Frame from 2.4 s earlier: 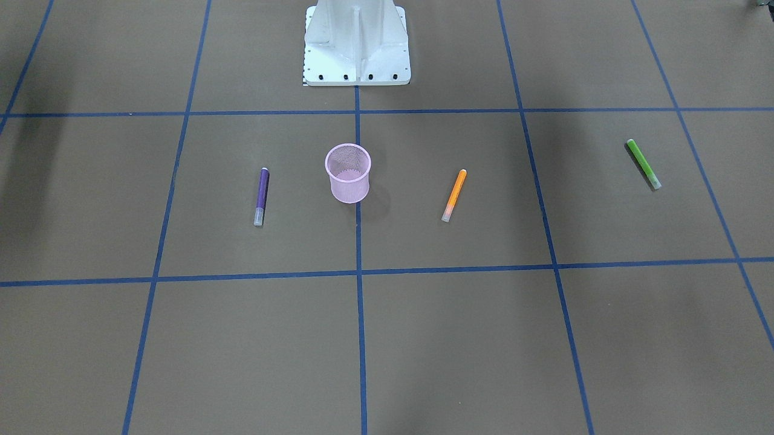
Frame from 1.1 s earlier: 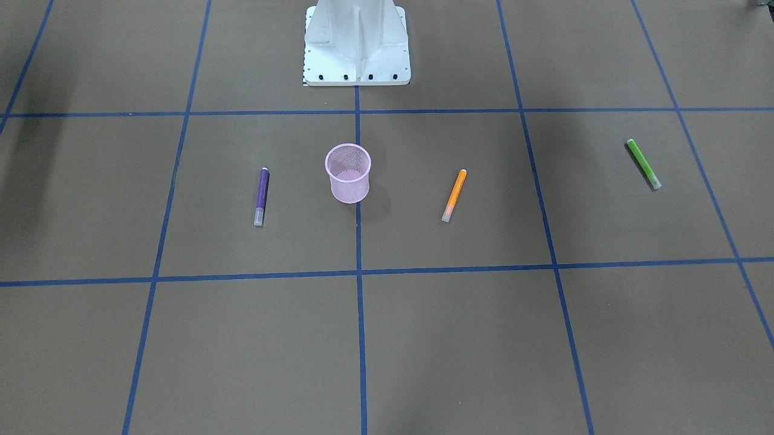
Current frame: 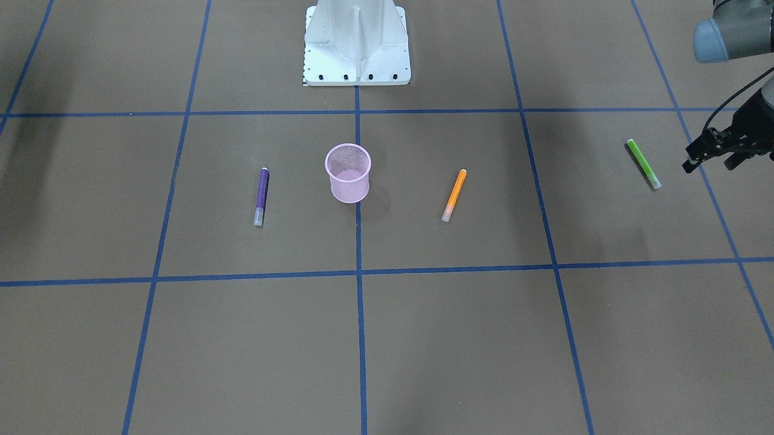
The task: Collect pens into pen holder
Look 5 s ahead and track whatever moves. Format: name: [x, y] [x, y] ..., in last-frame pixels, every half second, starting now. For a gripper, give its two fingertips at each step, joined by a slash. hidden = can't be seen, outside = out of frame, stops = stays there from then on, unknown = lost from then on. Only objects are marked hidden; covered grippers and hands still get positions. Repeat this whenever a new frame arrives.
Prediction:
robot's left gripper: [726, 169]/[687, 171] [698, 170]/[661, 175] [675, 174]/[639, 179] [667, 175]/[636, 179] [664, 178]/[639, 181] [661, 179]/[642, 182] stops

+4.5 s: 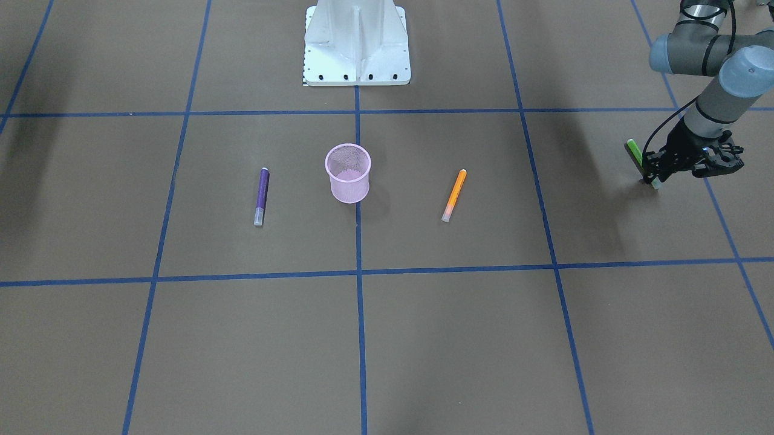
green pen: [643, 164] [643, 164] [643, 164] [643, 164] [649, 166] [655, 168] [665, 186] [665, 205] [636, 213] [607, 221] [599, 221]
robot's left gripper: [658, 180]/[645, 182] [658, 180]/[645, 182] [657, 180]/[644, 181] [655, 180]/[645, 181] [652, 180]/[646, 181] [659, 180]/[653, 180] [683, 207]/[676, 207] [689, 231]/[681, 230] [680, 239]/[670, 237] [620, 240]/[611, 238] [603, 239]/[593, 236]

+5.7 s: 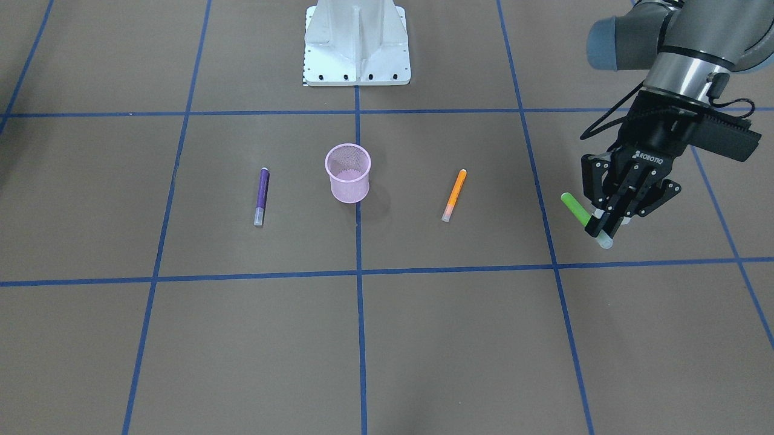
green pen: [587, 220] [587, 220] [586, 220] [582, 219] [567, 217] [494, 202] [407, 184] [380, 183] [352, 182] stops
robot's left gripper: [602, 238]/[592, 236] [602, 238]/[592, 235] [602, 238]/[592, 235] [601, 237]/[591, 235] [584, 235]/[573, 232] [476, 210]/[466, 207] [388, 193]/[378, 190] [345, 204]/[336, 200] [339, 189]/[331, 185] [352, 191]/[344, 187] [352, 187]/[344, 182]

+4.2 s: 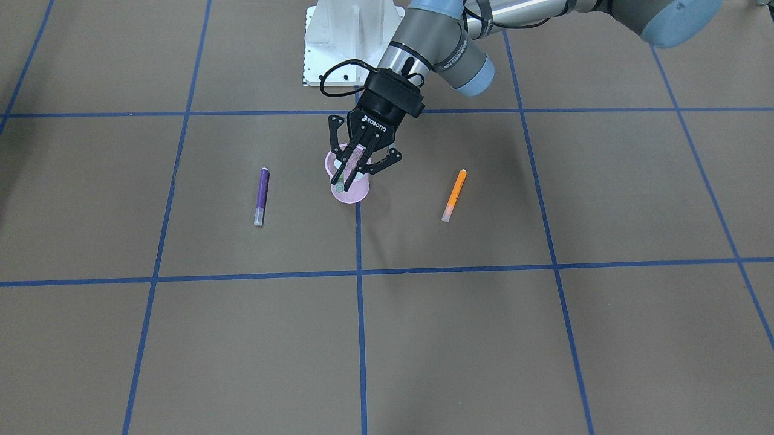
robot's left gripper: [345, 191]/[337, 186] [354, 190]/[346, 186] [353, 186]/[345, 181] [358, 185]/[351, 181] [356, 181]/[340, 172] [363, 180]/[331, 161] [380, 193]/[344, 172] [415, 212]/[375, 192] [446, 220]/[405, 203] [459, 223]/[418, 208] [470, 224]/[430, 209]

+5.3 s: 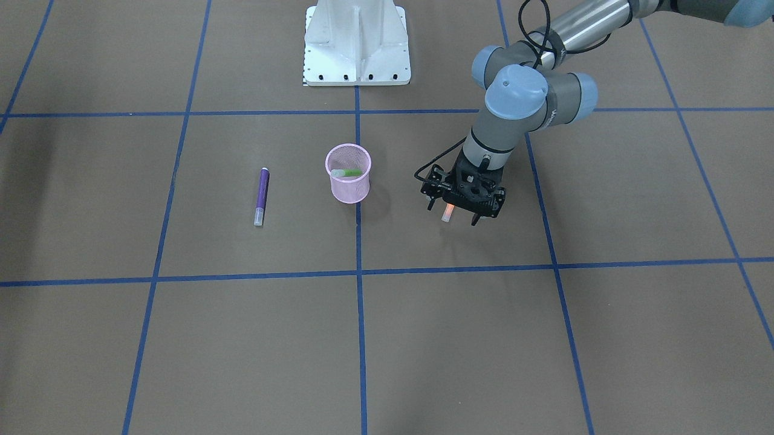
orange pen: [453, 196] [453, 196] [453, 196] [453, 196] [453, 196] [455, 194] [456, 192] [468, 199] [483, 207] [493, 213] [501, 217]
yellow pen: hidden hidden hidden [4, 213] [16, 216] [37, 211] [60, 205] [140, 194] [229, 182] [295, 172] [346, 161]
robot's left gripper: [471, 222]/[431, 208] [469, 221]/[430, 206] [463, 213]/[426, 199] [460, 211]/[428, 198] [457, 211]/[433, 201] [450, 206]/[444, 203] [452, 205]/[445, 203] [464, 209]/[457, 207] [485, 218]/[477, 215] [501, 229]/[493, 226] [504, 232]/[496, 228]
robot's right gripper: outside outside outside outside [13, 223]/[3, 230] [32, 219]/[23, 226] [53, 212]/[44, 220] [121, 200]/[113, 208] [239, 184]/[232, 192] [332, 165]/[325, 173] [364, 158]/[357, 165]

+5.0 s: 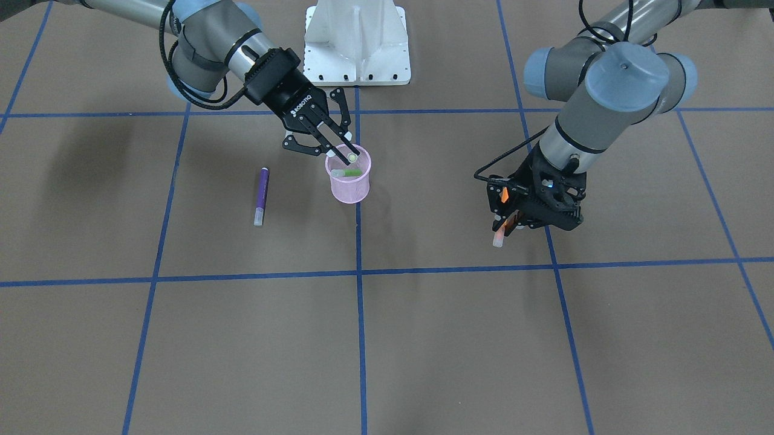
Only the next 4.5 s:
orange pen: [502, 217] [503, 217] [504, 217] [506, 216] [509, 212] [490, 196] [466, 178] [440, 163] [410, 159] [381, 154]
robot's left gripper: [505, 232]/[497, 228] [506, 232]/[498, 229] [506, 232]/[498, 229] [511, 234]/[503, 230] [512, 224]/[503, 219] [541, 209]/[530, 205] [509, 186]/[499, 181] [448, 164]/[440, 159] [395, 147]/[387, 142] [380, 156]/[372, 151]
robot's right gripper: [364, 158]/[357, 165] [364, 165]/[357, 171] [366, 163]/[354, 174] [373, 146]/[336, 177] [346, 157]/[305, 187] [283, 180]/[237, 205] [242, 189]/[193, 205] [226, 197]/[176, 206] [239, 222]/[192, 220] [266, 230]/[221, 226]

